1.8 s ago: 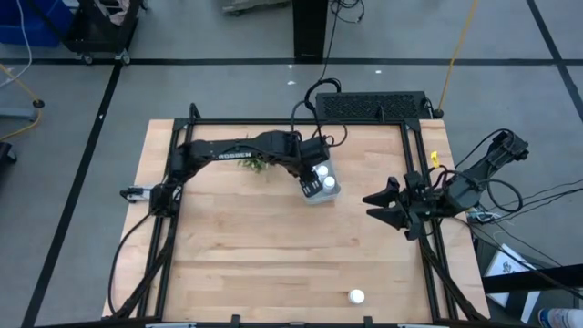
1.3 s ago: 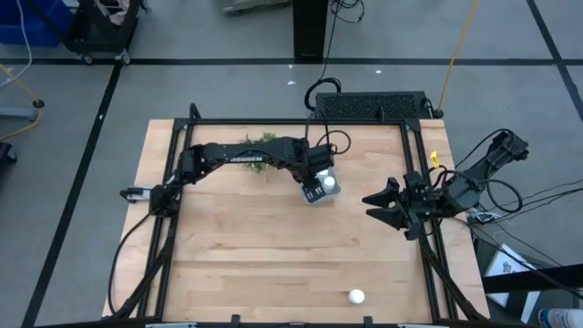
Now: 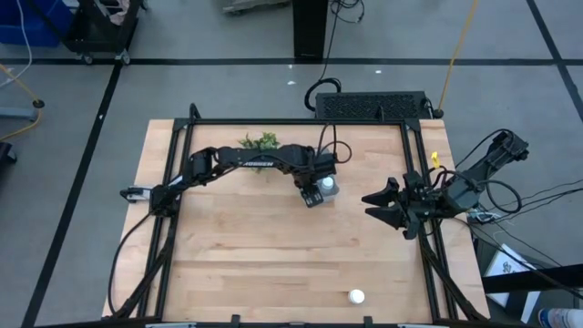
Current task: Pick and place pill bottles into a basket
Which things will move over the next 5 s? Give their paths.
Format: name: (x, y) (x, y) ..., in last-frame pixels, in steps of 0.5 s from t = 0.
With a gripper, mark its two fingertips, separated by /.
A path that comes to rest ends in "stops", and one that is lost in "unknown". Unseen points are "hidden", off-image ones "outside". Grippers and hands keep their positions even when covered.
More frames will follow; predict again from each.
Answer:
robot's left gripper: (306, 184)/(310, 192) (305, 184)/(311, 196) (305, 175)/(315, 192) (312, 168)/(322, 184) (302, 150)/(302, 170) (270, 186)/(263, 215) (253, 202)/(243, 231) (248, 200)/(239, 228) stops
robot's right gripper: (366, 210)/(362, 200) (366, 210)/(362, 200) (366, 210)/(362, 200) (369, 206)/(364, 197) (372, 209)/(362, 200) (337, 239)/(336, 228) (360, 280)/(372, 272) (354, 289)/(370, 281) (351, 294)/(367, 288) (345, 298)/(361, 293) (350, 295)/(366, 290)

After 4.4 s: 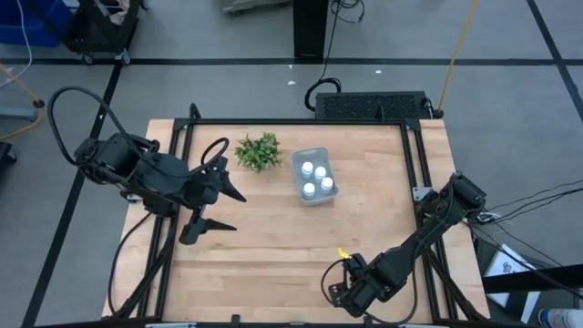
white pill bottle: hidden hidden hidden hidden hidden hidden (329, 187) (329, 145) (324, 139) hidden hidden
robot's left gripper: (246, 202)/(237, 229) (246, 202)/(238, 229) (246, 202)/(238, 229) (246, 202)/(238, 228) (247, 200)/(238, 227) (247, 192)/(241, 218) (251, 183)/(247, 210) (251, 174)/(250, 199) stops
robot's right gripper: (344, 298)/(360, 293) (350, 297)/(366, 292) (349, 298)/(364, 293) (351, 301)/(365, 297) (354, 301)/(363, 298) (338, 266)/(346, 264) (329, 190)/(337, 188) (332, 145)/(339, 144) (325, 138)/(332, 136) (323, 143)/(330, 139) (322, 153)/(328, 148)

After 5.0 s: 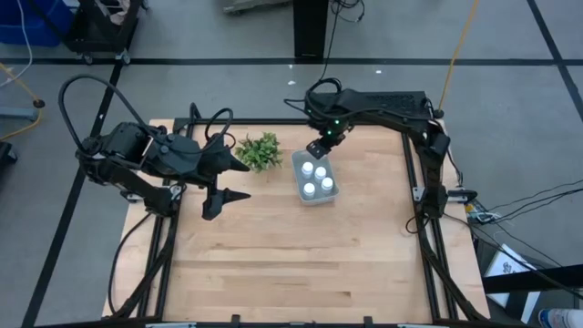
robot's left gripper: (250, 171)/(251, 195) (250, 170)/(251, 195) (250, 170)/(251, 195) (250, 170)/(251, 196) (250, 170)/(251, 196) (250, 170)/(251, 196) (251, 170)/(251, 196) (251, 170)/(251, 196) (250, 162)/(254, 186) (258, 165)/(263, 190) (250, 199)/(251, 219)
robot's right gripper: (322, 153)/(328, 148) (320, 158)/(325, 153) (320, 167)/(325, 161) (318, 165)/(323, 160) (319, 169)/(324, 163) (318, 169)/(324, 163) (317, 170)/(322, 163) (317, 172)/(325, 160) (312, 159)/(323, 146) (306, 168)/(314, 152) (319, 228)/(315, 211)

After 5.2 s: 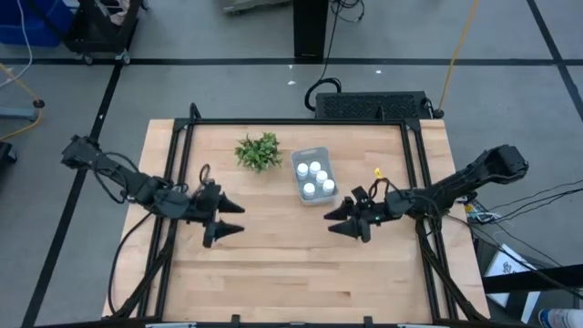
robot's left gripper: (247, 211)/(246, 228) (247, 213)/(245, 234) (241, 211)/(239, 229) (234, 202)/(231, 222) (226, 196)/(222, 215) (223, 192)/(220, 213) stops
robot's right gripper: (327, 227)/(322, 216) (334, 225)/(332, 208) (346, 218)/(344, 203) (349, 208)/(348, 191) (356, 204)/(356, 187) (362, 197)/(365, 180) (365, 189)/(369, 172) stops

